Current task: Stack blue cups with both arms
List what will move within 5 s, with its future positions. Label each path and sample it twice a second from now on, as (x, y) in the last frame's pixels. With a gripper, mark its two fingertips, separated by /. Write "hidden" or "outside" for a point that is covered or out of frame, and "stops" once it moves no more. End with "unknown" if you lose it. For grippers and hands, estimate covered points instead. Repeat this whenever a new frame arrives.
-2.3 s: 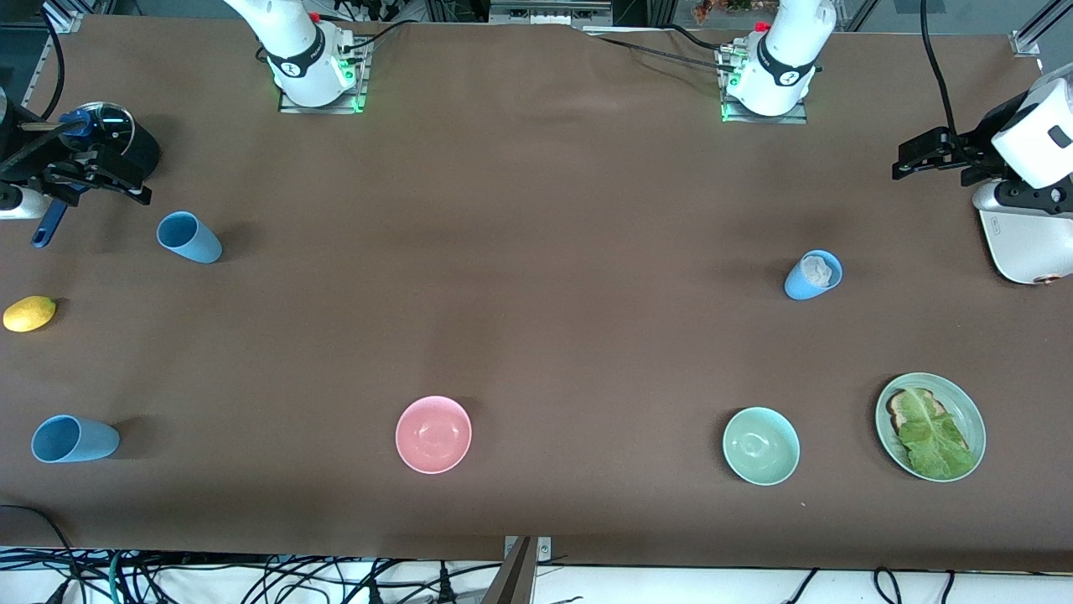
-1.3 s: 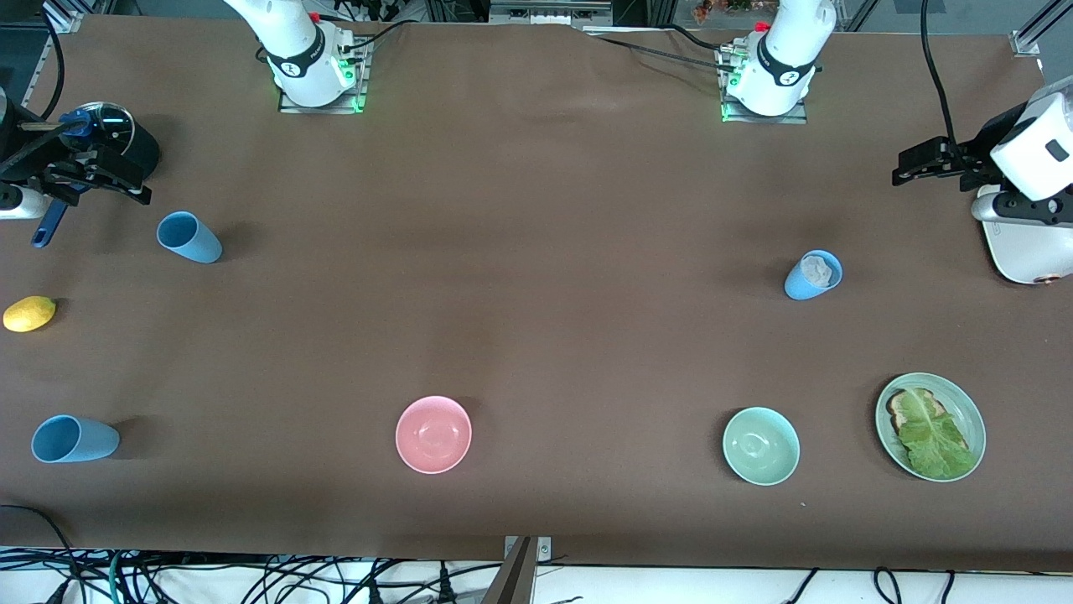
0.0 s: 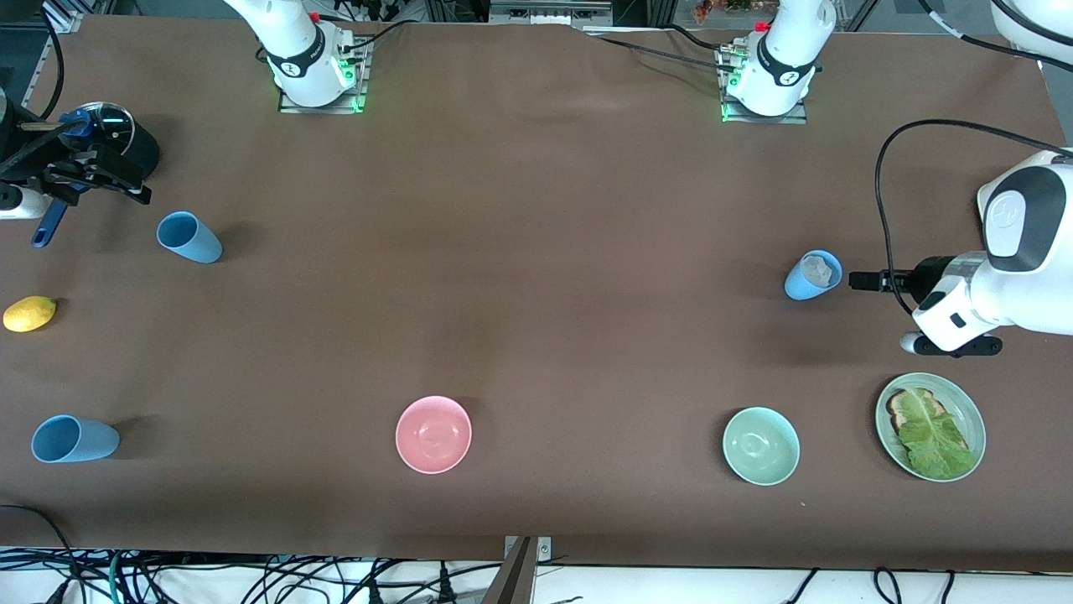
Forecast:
light blue cup with whitish interior: (813, 275) (813, 275) (813, 275) (813, 275) (813, 275) (813, 275) (813, 275) (813, 275) (818, 274) (830, 271) (851, 264)
robot's left gripper: (852, 278)/(902, 279) (840, 296)/(886, 294) (826, 271)/(872, 271) (826, 262)/(874, 266) (822, 265)/(868, 271) (825, 263)/(871, 270) (823, 266)/(868, 273) (816, 274)/(859, 281) (828, 281)/(844, 284) (849, 277)/(852, 277) (882, 270)/(885, 271)

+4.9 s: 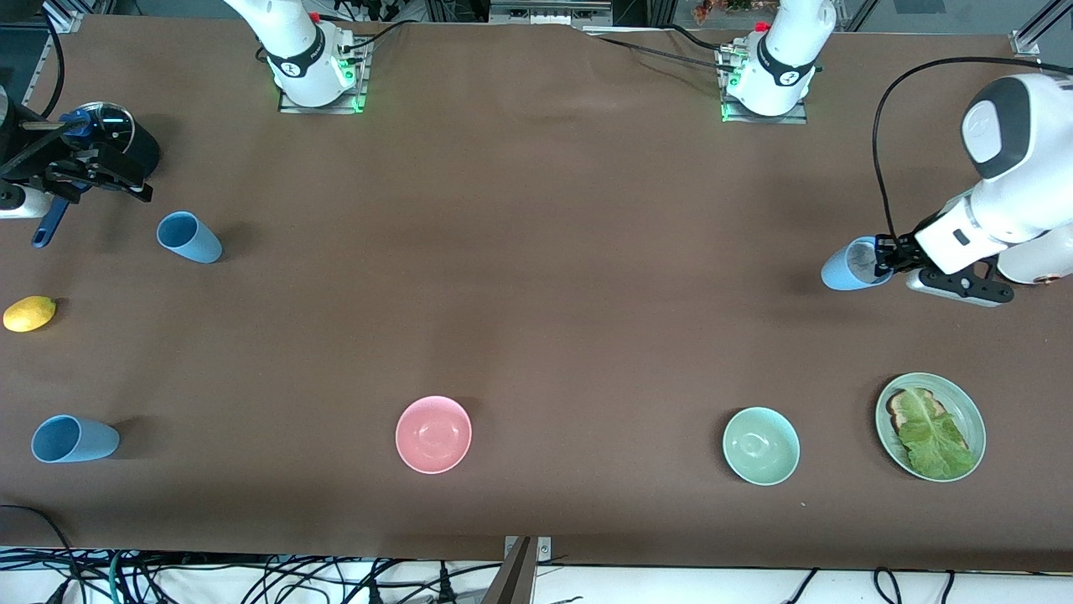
light blue cup with whitish interior: (855, 263) (827, 267) (724, 263) (622, 260) (521, 256) (509, 263) (500, 271) stops
robot's left gripper: (879, 271)/(882, 272) (850, 275)/(854, 276) (723, 261)/(726, 261) (595, 256)/(598, 255) (537, 247)/(539, 246) (526, 253)/(528, 252) (515, 261)/(517, 260) (512, 270)/(514, 269) (503, 279)/(523, 269) (498, 275)/(544, 260) (551, 279)/(604, 270)
robot's right gripper: (82, 198)/(147, 197) (83, 194)/(149, 193) (77, 198)/(138, 200) (92, 219)/(144, 221) (118, 235)/(165, 233) (121, 238)/(167, 236) (131, 239)/(175, 238) (155, 241)/(166, 241) (159, 242)/(162, 242) (137, 242)/(139, 242) (115, 229)/(118, 229)

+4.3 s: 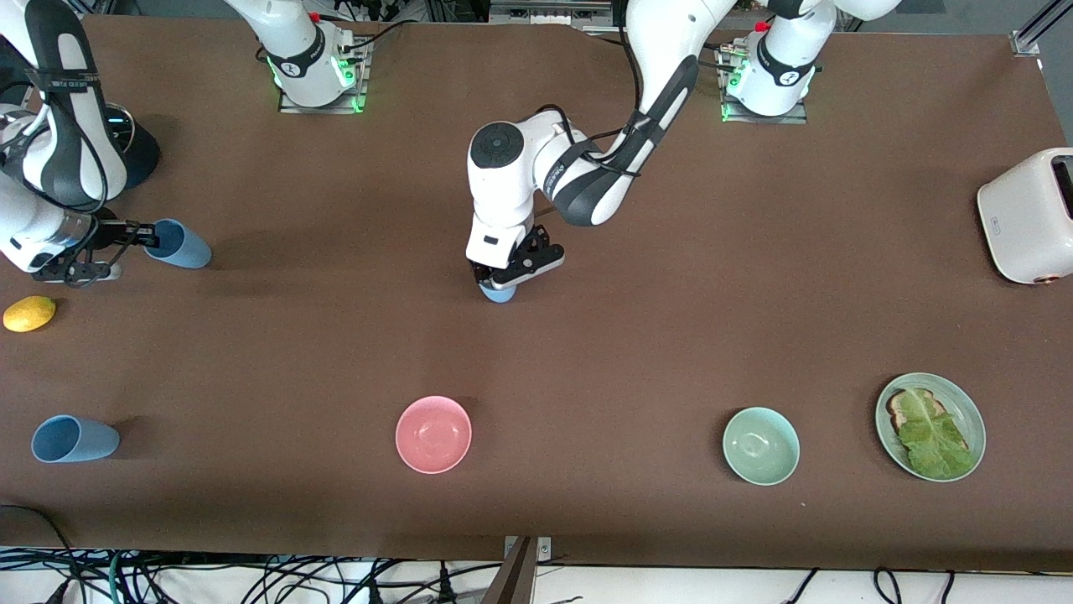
blue cup: (178, 243) (183, 236) (189, 229) (262, 233) (377, 251) (460, 264) (497, 268) stops
robot's left gripper: (491, 281)/(528, 265) (527, 272)/(577, 260) (579, 292)/(634, 288) (696, 322)/(757, 326) (814, 344)/(878, 350) (877, 339)/(940, 340) (891, 313)/(955, 313) (874, 282)/(940, 286) (889, 248)/(957, 250) (905, 214)/(975, 216) (900, 205)/(968, 210)
robot's right gripper: (150, 242)/(152, 242) (124, 236)/(126, 236) (129, 223)/(132, 223) (233, 228)/(236, 228) (356, 238)/(359, 240) (449, 255)/(452, 256) (479, 257)/(481, 258) (480, 254)/(483, 255) (470, 247)/(472, 249) (466, 245)/(474, 250) (440, 241)/(479, 263)

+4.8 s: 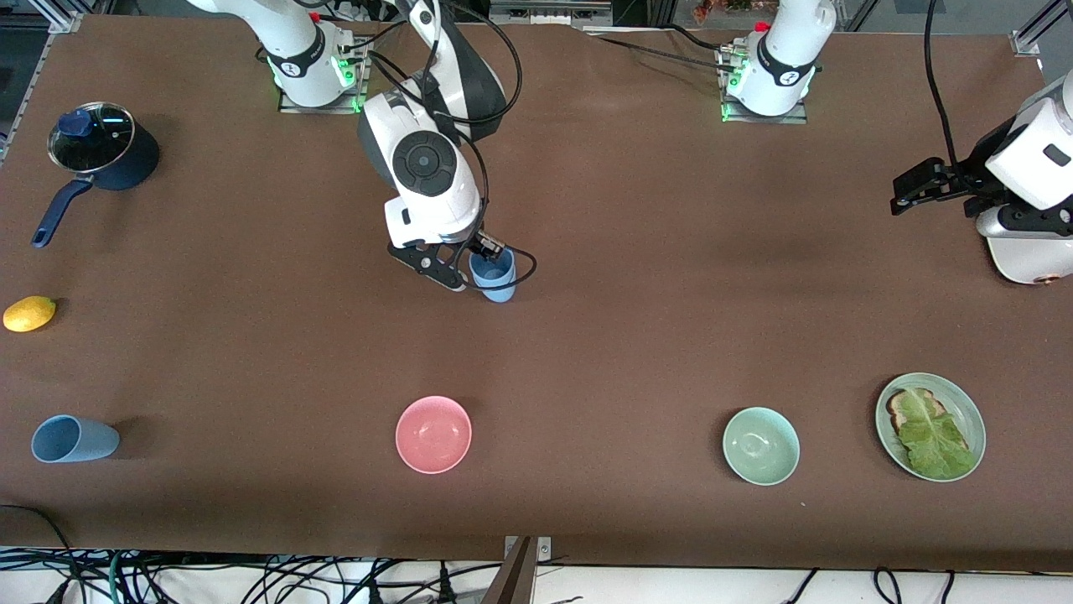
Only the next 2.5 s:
robot's right gripper: (454, 240)/(483, 257) (372, 233)/(422, 253) (246, 216)/(303, 226) (149, 222)/(214, 224) (123, 200)/(192, 202) (96, 185)/(161, 185)

